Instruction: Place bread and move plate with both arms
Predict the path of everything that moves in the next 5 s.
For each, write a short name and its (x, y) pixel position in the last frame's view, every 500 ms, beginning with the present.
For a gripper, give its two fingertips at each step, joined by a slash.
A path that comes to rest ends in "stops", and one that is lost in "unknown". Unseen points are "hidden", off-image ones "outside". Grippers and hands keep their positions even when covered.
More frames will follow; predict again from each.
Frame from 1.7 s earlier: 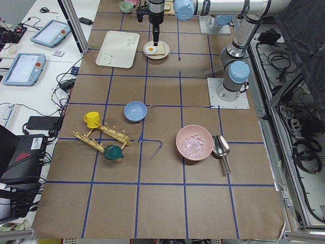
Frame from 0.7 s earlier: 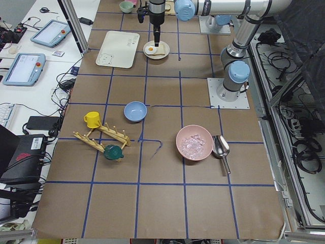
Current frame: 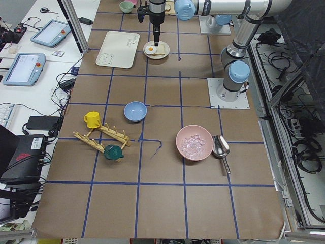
robot's right gripper: outside outside outside (157, 1)/outside (159, 12)/(160, 4) (160, 12)/(160, 7) (161, 12)/(161, 8) (162, 11)/(162, 10) (161, 9)/(161, 8) (158, 0)/outside outside

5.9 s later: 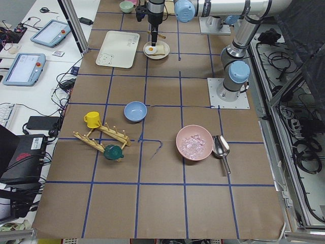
bread slice: (156, 35) (155, 41) (155, 44) (155, 47) (155, 48) (155, 48) (155, 48) (155, 48) (155, 48) (154, 47) (151, 46)
robot's left gripper: (154, 47)/(154, 37) (154, 47)/(154, 37) (154, 48)/(153, 38) (153, 49)/(153, 39) (153, 50)/(153, 40) (154, 57)/(153, 47) (153, 59)/(153, 49) (154, 61)/(154, 53) (156, 63)/(155, 56) (155, 61)/(155, 60) (153, 58)/(153, 57)
robot's right gripper: (155, 38)/(155, 38) (154, 44)/(154, 43) (154, 46)/(154, 45) (153, 48)/(154, 43) (146, 31)/(147, 24) (150, 2)/outside outside stops

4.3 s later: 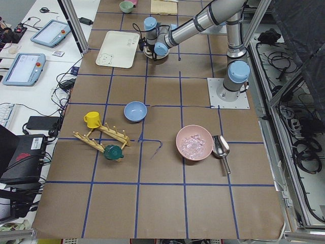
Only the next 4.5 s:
bread slice: (155, 48) (152, 47) (147, 44) (139, 39) (129, 38) (118, 42) (117, 45) stops
cream plate with bread and fried egg: (156, 50) (153, 48) (148, 45) (141, 41) (131, 40) (120, 45) (119, 47) stops
robot's left gripper: (156, 63)/(155, 58) (154, 59)/(154, 59) (150, 55)/(150, 54) (140, 48)/(140, 48) (122, 49)/(122, 49) (117, 54)/(118, 54) (116, 55)/(117, 49) (116, 56)/(118, 45) (123, 51)/(124, 41) (139, 50)/(139, 40)

